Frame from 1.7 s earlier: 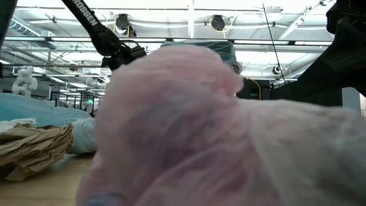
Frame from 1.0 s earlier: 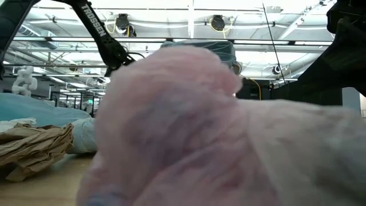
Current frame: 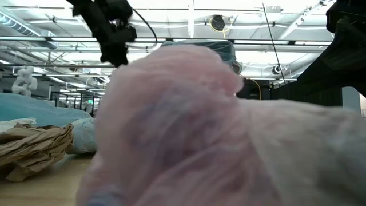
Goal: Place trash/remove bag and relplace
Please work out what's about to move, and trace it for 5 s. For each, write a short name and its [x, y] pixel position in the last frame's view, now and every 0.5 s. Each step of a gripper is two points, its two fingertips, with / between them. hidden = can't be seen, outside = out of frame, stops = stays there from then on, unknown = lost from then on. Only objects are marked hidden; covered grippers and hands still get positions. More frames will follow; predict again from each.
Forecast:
robot's left gripper: [129, 74]/[129, 74] [145, 22]/[145, 22] [189, 9]/[189, 9] [197, 29]/[200, 25] [166, 37]/[167, 33] [139, 74]/[139, 72] [139, 103]/[139, 102] [146, 117]/[146, 116] [146, 137]/[147, 138] [135, 127]/[135, 127] [112, 90]/[112, 90]
robot's right gripper: [299, 80]/[302, 90] [298, 78]/[302, 90] [298, 78]/[301, 89] [298, 75]/[300, 87] [300, 77]/[302, 89] [300, 76]/[302, 88] [294, 75]/[297, 86] stops

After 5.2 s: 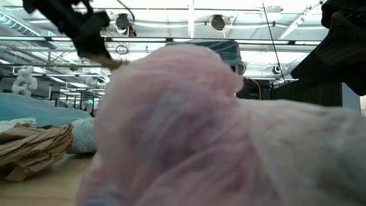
brown paper scrap: [110, 64] [144, 15] [190, 28] [196, 39] hidden hidden hidden hidden hidden hidden hidden
white tissue: [14, 133] [14, 133] [14, 133] [14, 133] [14, 133] [14, 133] [14, 133] [14, 133] hidden hidden [138, 10]
robot's left gripper: [116, 65]/[116, 65] [155, 13]/[155, 13] [193, 28]/[195, 27] [187, 36]/[190, 35] [169, 31]/[169, 28] [123, 19]/[121, 13] [59, 67]/[54, 61] [29, 106]/[19, 104] [19, 141]/[7, 145] [34, 119]/[34, 119] [135, 15]/[135, 15]
robot's right gripper: [291, 75]/[294, 86] [291, 75]/[294, 86] [292, 73]/[295, 85] [291, 73]/[294, 84] [292, 73]/[294, 84] [291, 73]/[294, 84] [284, 75]/[287, 85] [281, 81]/[285, 90] [281, 77]/[284, 87] [282, 78]/[285, 89] [279, 79]/[282, 89]

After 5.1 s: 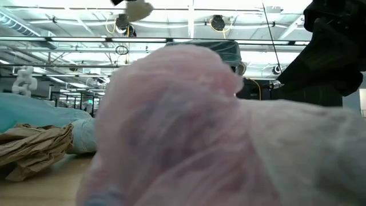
white tissue: [138, 10] [181, 22] hidden hidden hidden hidden hidden hidden hidden hidden hidden
robot's left gripper: [148, 9]/[148, 9] [187, 19]/[188, 18] [202, 36]/[205, 33] [180, 33]/[183, 30] [136, 13]/[132, 3] [103, 71]/[100, 66] [106, 89]/[103, 85] [113, 80]/[110, 74] [122, 64]/[119, 57] [122, 64]/[120, 56] [129, 53]/[126, 45]
robot's right gripper: [279, 79]/[283, 89] [280, 80]/[283, 90] [280, 80]/[283, 90] [280, 80]/[283, 90] [281, 80]/[284, 90] [257, 68]/[261, 80] [227, 54]/[230, 65] [211, 85]/[210, 89] [213, 134]/[213, 134] [220, 82]/[220, 82] [206, 17]/[206, 18]

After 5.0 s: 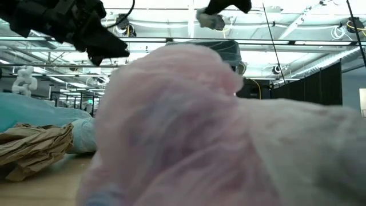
lined trash bin: [202, 85] [202, 85] [202, 85] [202, 85] [202, 85] [202, 85] [198, 85] [192, 85] [186, 86] [182, 86] [177, 86]
robot's left gripper: [129, 53]/[126, 45] [137, 29]/[134, 21] [136, 32]/[133, 24] [135, 34]/[132, 26] [135, 34]/[132, 26] [135, 34]/[132, 26] [135, 34]/[132, 27] [132, 41]/[130, 33] stops
robot's right gripper: [206, 17]/[206, 18] [199, 34]/[200, 34] [199, 39]/[206, 42] [241, 46]/[247, 47] [286, 78]/[291, 80] [279, 93]/[284, 95] [268, 112]/[267, 110] [267, 129]/[267, 125] [273, 134]/[273, 134] [291, 123]/[291, 123] [294, 86]/[294, 86]

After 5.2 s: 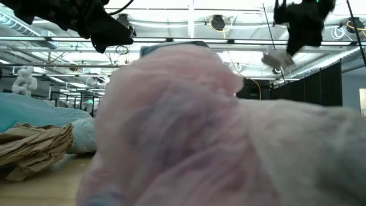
crumpled white paper: [278, 59] [229, 23] [198, 23] hidden hidden hidden hidden hidden hidden hidden hidden
robot's right gripper: [285, 60]/[285, 60] [235, 11]/[235, 11] [198, 32]/[198, 32] [189, 51]/[193, 53] [214, 35]/[219, 39] [272, 50]/[277, 52] [324, 94]/[333, 93] [319, 111]/[330, 110] [320, 130]/[333, 130] [324, 128]/[325, 128] [284, 66]/[284, 66]

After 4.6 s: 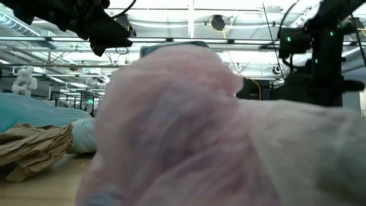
small blue-gray wad: hidden [278, 51] [214, 30] [182, 42] hidden hidden hidden hidden hidden hidden hidden
rolled light blue mask: [86, 136] [86, 136] [86, 136] [86, 136] [86, 136] [86, 136] [86, 136] [86, 136] [86, 136] [89, 129] [106, 94]
robot's left gripper: [131, 43]/[129, 34] [131, 43]/[129, 35] [131, 44]/[129, 36] [127, 52]/[126, 44] [127, 53]/[125, 45] [127, 53]/[125, 46] [119, 49]/[114, 40] [119, 38]/[112, 27] [114, 71]/[99, 64] [102, 133]/[79, 133] [100, 125]/[99, 125]
robot's right gripper: [319, 119]/[320, 119] [273, 53]/[273, 53] [211, 31]/[211, 31] [181, 40]/[183, 42] [178, 43]/[185, 48] [190, 41]/[196, 45] [232, 26]/[237, 28] [268, 64]/[275, 69] [269, 84]/[276, 94] [269, 81]/[275, 94] [262, 65]/[267, 81]

